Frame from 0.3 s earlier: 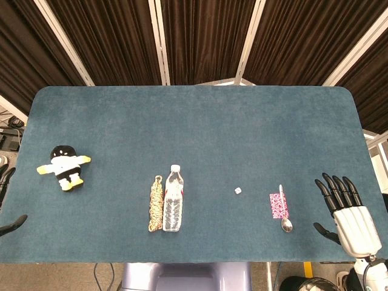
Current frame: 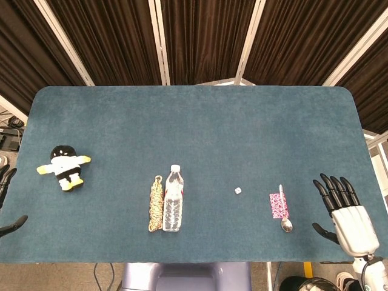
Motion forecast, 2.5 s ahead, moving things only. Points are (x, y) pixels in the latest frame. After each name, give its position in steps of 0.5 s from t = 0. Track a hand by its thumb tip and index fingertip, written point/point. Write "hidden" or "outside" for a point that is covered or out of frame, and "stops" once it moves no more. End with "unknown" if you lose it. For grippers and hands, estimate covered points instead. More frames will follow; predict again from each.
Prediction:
left hand: (27, 216)/(16, 169) (32, 213)/(23, 166) (35, 210)/(27, 163) stops
right hand: (313, 224)/(314, 180) (288, 215)/(278, 184) (269, 209)/(250, 188) (261, 208)/(241, 190) (262, 206)/(243, 187) (268, 204)/(250, 184)

